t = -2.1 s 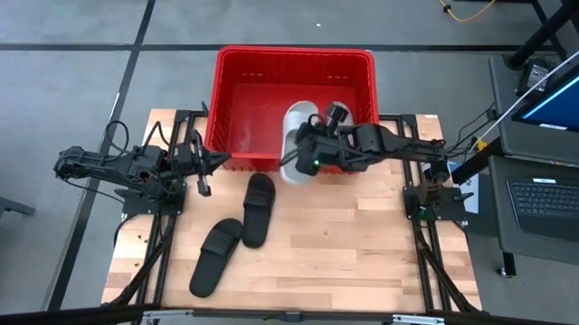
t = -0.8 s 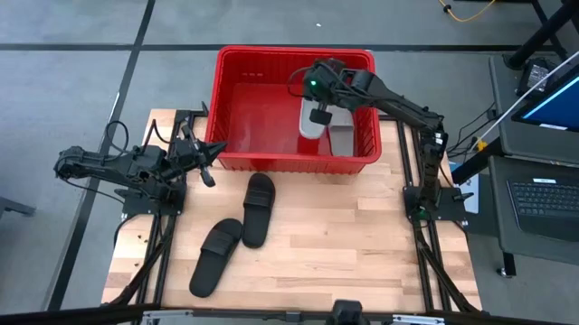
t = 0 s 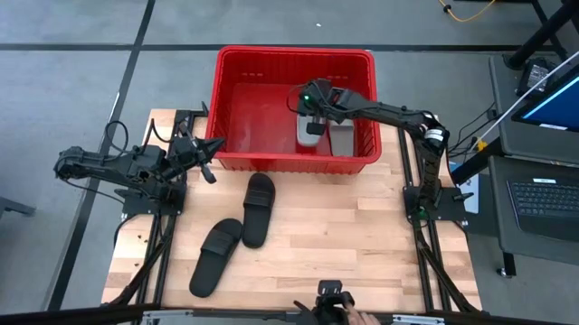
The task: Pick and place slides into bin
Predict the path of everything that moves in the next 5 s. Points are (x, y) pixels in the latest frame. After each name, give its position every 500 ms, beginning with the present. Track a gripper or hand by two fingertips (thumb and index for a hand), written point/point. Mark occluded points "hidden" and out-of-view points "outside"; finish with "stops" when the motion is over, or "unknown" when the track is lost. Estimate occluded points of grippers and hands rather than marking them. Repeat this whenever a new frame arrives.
grey slide sandal: (310, 116) (312, 117) (313, 118) (312, 123) (313, 125) stops
hand on the right: (344, 320)/(347, 305) (349, 316)/(352, 300) (348, 316)/(350, 301) (349, 317)/(351, 301) (349, 317)/(351, 302) (348, 317)/(350, 302) (344, 308)/(351, 298) outside outside outside outside
robot's left gripper: (226, 138)/(226, 138) (225, 137)/(225, 137) (225, 137)/(225, 137) (225, 137)/(225, 137) (225, 137)/(225, 137) (225, 137)/(225, 137) (225, 137)/(225, 137) (225, 137)/(225, 137) (227, 139)/(227, 139) (231, 152)/(231, 152) (229, 162)/(229, 162)
robot's right gripper: (313, 105)/(313, 105) (316, 108)/(316, 107) (314, 109)/(314, 109) (316, 118)/(316, 117) (316, 116)/(316, 116) (318, 119)/(318, 118) (316, 125)/(317, 121) (315, 124)/(317, 115) (310, 104)/(314, 94) (294, 115)/(295, 112) (277, 147)/(277, 147)

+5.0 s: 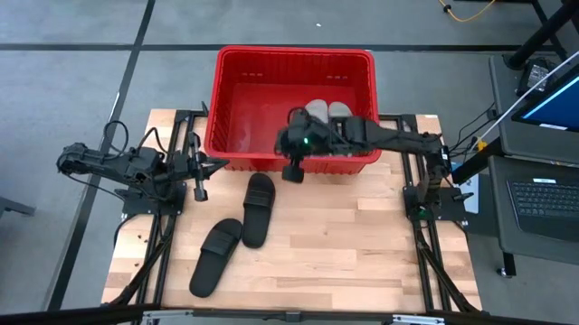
robot's left gripper: (229, 162)/(229, 162) (219, 170)/(219, 170) (226, 175)/(226, 175) (249, 182)/(249, 182) (264, 194)/(264, 194) (255, 202)/(255, 202) (252, 197)/(252, 203) (252, 197)/(250, 207) (257, 205)/(256, 214) stops
robot's right gripper: (277, 147)/(277, 147) (271, 182)/(271, 181) (294, 183)/(294, 182) (317, 188)/(317, 186) (326, 191)/(326, 190) stops

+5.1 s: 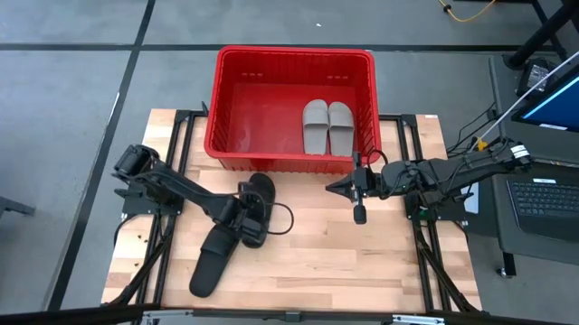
black slide sandal: (258, 210) (258, 210) (258, 210) (258, 210) (258, 211) (264, 213) (273, 195) (275, 172) (272, 146) (268, 120) (271, 99)
robot's left gripper: (258, 202)/(257, 210) (258, 197)/(258, 205) (258, 196)/(258, 204) (258, 197)/(258, 203) (258, 201)/(258, 202) (262, 198)/(262, 198) (268, 173)/(268, 174) (268, 152)/(268, 153) (266, 129)/(266, 129) (265, 100)/(265, 101) (265, 83)/(265, 83)
robot's right gripper: (326, 190)/(326, 188) (326, 190)/(326, 189) (326, 190)/(326, 188) (326, 190)/(326, 189) (327, 191)/(327, 189) (327, 191)/(327, 189) (334, 186)/(334, 185) (334, 186)/(334, 185) (333, 182)/(333, 181) (331, 150)/(331, 149) (333, 138)/(333, 138)

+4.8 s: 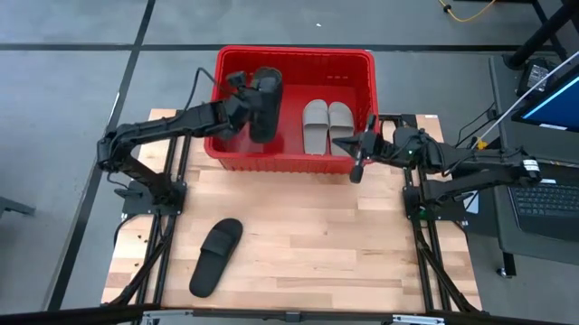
black slide sandal: (265, 105) (272, 100) (277, 103) (282, 108) (285, 113) (286, 117) (286, 120) stops
hand on the left: outside outside (236, 323)/(231, 313) (244, 322)/(240, 308) (248, 322)/(243, 307) (250, 322)/(246, 308) (251, 322)/(247, 306) (252, 321)/(248, 305) stops
robot's left gripper: (260, 88)/(260, 88) (268, 81)/(268, 81) (273, 86)/(274, 86) (279, 94)/(279, 94) (282, 97)/(282, 97) (282, 102)/(282, 102) (285, 106)/(286, 106) (284, 108)/(284, 108) (283, 107)/(283, 108) (285, 109)/(286, 112) (285, 109)/(287, 115)

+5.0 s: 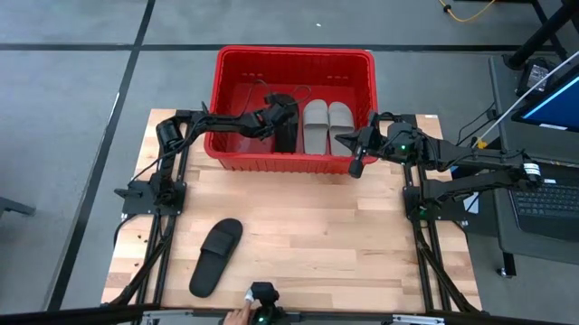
hand on the left: (253, 320)/(249, 301) (255, 320)/(252, 301) (256, 323)/(251, 316) outside outside outside outside outside outside outside outside
robot's left gripper: (285, 109)/(287, 115) (288, 110)/(290, 118) (292, 104)/(294, 114) (288, 107)/(291, 116) (290, 155)/(291, 158) (281, 187)/(281, 188) (238, 213)/(238, 213) (216, 234)/(216, 234) (202, 265)/(202, 265) (200, 274)/(200, 274) (201, 264)/(201, 265)
robot's right gripper: (335, 138)/(336, 137) (335, 138)/(336, 137) (335, 139)/(336, 137) (335, 141)/(336, 139) (338, 157)/(338, 155) (339, 179)/(339, 178) (324, 184)/(324, 184) (318, 186)/(318, 186) stops

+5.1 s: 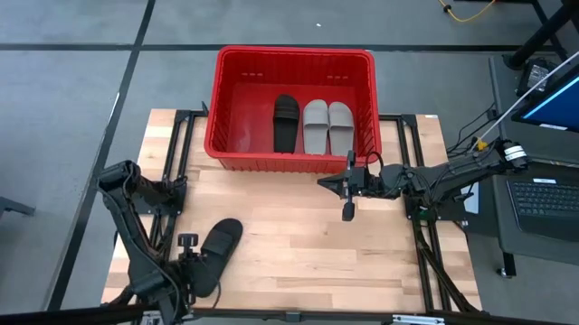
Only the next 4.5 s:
black slide sandal: (215, 257) (215, 257) (215, 257) (215, 257) (215, 257) (215, 257) (215, 256) (221, 252) (242, 228) (264, 181)
robot's left gripper: (202, 263)/(202, 265) (205, 256)/(205, 266) (206, 243)/(206, 252) (213, 244)/(212, 253) (215, 245)/(214, 253) (215, 246)/(215, 252) (214, 247)/(214, 248) (211, 234)/(211, 234) (239, 207)/(239, 207) (255, 161)/(255, 161)

